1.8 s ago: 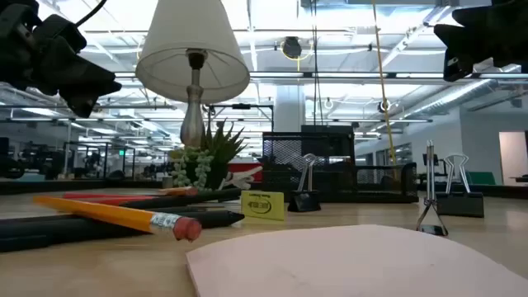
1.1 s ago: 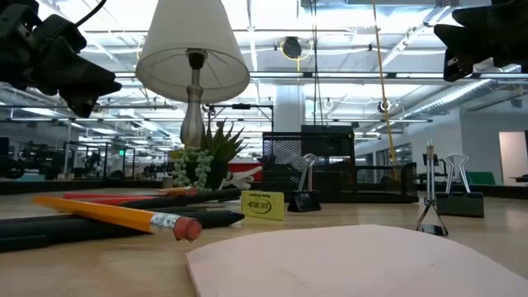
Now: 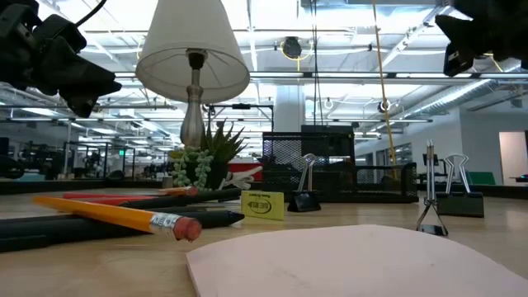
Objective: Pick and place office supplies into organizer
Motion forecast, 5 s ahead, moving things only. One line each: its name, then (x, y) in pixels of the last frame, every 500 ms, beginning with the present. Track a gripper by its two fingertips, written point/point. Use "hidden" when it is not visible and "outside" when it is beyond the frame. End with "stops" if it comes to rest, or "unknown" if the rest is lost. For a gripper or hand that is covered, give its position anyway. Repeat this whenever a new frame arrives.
large black binder clip: (459, 193) (459, 193) (459, 193) (459, 193) (459, 193) (459, 193) (459, 193) (459, 193) (459, 193) (449, 191) (395, 172)
robot's right gripper: outside/(436, 9) outside/(423, 8) (406, 50)/(400, 65) (411, 16)/(402, 34) (413, 43)/(408, 58) (447, 112)/(448, 117) (456, 134)/(458, 142) (441, 149)/(442, 156) (442, 156)/(443, 159) (442, 157)/(442, 158) (384, 144)/(384, 144)

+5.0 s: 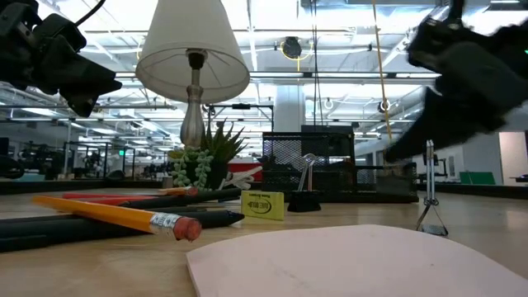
large black binder clip: (395, 172) (313, 153) (305, 156) (302, 174) (302, 178) stops
black binder clip: (431, 198) (431, 198) (431, 198) (431, 198) (431, 198) (431, 198) (431, 198) (431, 198) (431, 198) (431, 198) (403, 176)
robot's right gripper: (384, 144)/(384, 144) (311, 129)/(311, 129) (300, 130)/(300, 130) (308, 141)/(311, 140) (366, 149)/(366, 152) (452, 150)/(438, 153) (458, 129)/(423, 133) (459, 138)/(414, 142) (463, 161)/(410, 162) (453, 168)/(411, 169) (424, 166)/(415, 166)

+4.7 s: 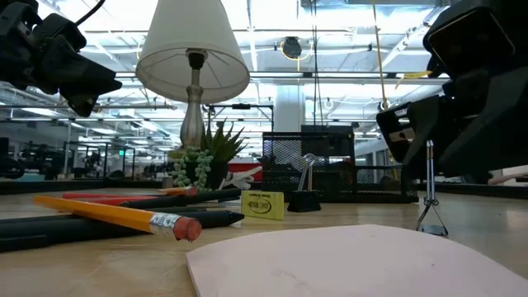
black binder clip: (431, 198) (384, 162) (338, 125) (316, 144) (295, 163) (289, 172) (285, 177) stops
black binder clip: (305, 190) (305, 190) (305, 190) (305, 190) (305, 190) (305, 190) (305, 190) (305, 190) (301, 184) (291, 170) (287, 147)
robot's right gripper: (435, 165)/(408, 166) (420, 167)/(419, 167) (335, 103)/(333, 104) (286, 124)/(286, 124) (293, 145)/(293, 145) (287, 124)/(287, 124) (319, 126)/(303, 129) (308, 163)/(291, 161) (305, 172)/(296, 170) (291, 157)/(290, 157) (283, 113)/(283, 113)

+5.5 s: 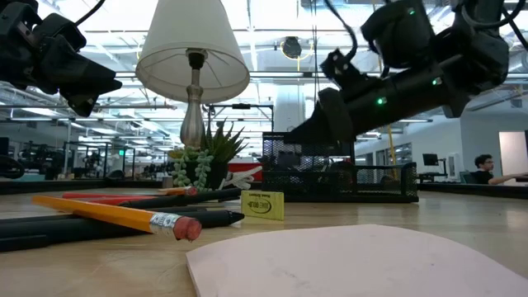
black binder clip: (290, 152) (284, 172) (284, 172) (284, 172) (284, 172) hidden hidden hidden hidden (284, 172) (284, 172)
yellow eraser: (262, 205) (262, 205) (262, 205) (262, 205) (262, 205) (262, 205) (262, 205) (261, 193) (259, 172) (256, 152) (276, 141)
robot's right gripper: (287, 134)/(287, 134) (285, 136)/(287, 136) (301, 118)/(301, 117) (303, 92)/(305, 93) (279, 151)/(288, 155) (261, 169)/(286, 172) (264, 200)/(285, 197) (270, 200)/(279, 197) (273, 194)/(274, 194) (259, 148)/(260, 147) (285, 121)/(286, 121)

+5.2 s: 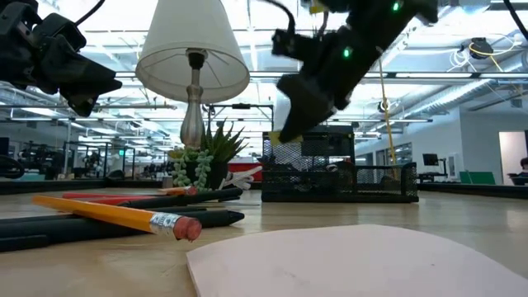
yellow eraser: (285, 137) (295, 177) (294, 185) stops
robot's right gripper: (287, 132)/(289, 130) (288, 158)/(290, 156) (275, 125)/(282, 124) (316, 40)/(317, 63) outside/(403, 12) outside/(391, 89) (386, 46)/(406, 132) (391, 93)/(417, 165) (389, 138)/(428, 220) (366, 144)/(412, 236) (363, 165)/(388, 220)

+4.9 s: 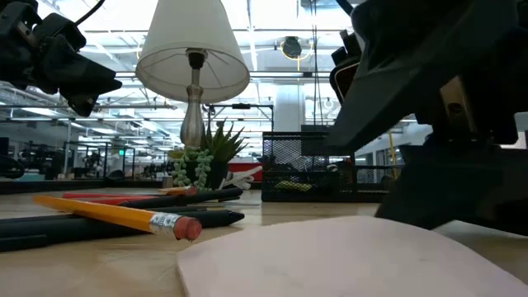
pink sticky note pad: (340, 264) (328, 254) (295, 242) (342, 189) (380, 134) (373, 135) (363, 155) (364, 170) (369, 183) (373, 194) (373, 194)
orange pencil: (120, 216) (111, 220) (83, 232) (54, 226) (51, 222) stops
robot's right gripper: (360, 159)/(390, 224) (381, 186)/(386, 200) (357, 174)/(357, 175) (382, 136)/(382, 136) (392, 83)/(392, 83) (380, 98)/(380, 98) (369, 121)/(369, 121) (365, 136)/(372, 139) (333, 85)/(345, 106) (359, 12)/(351, 42) outside

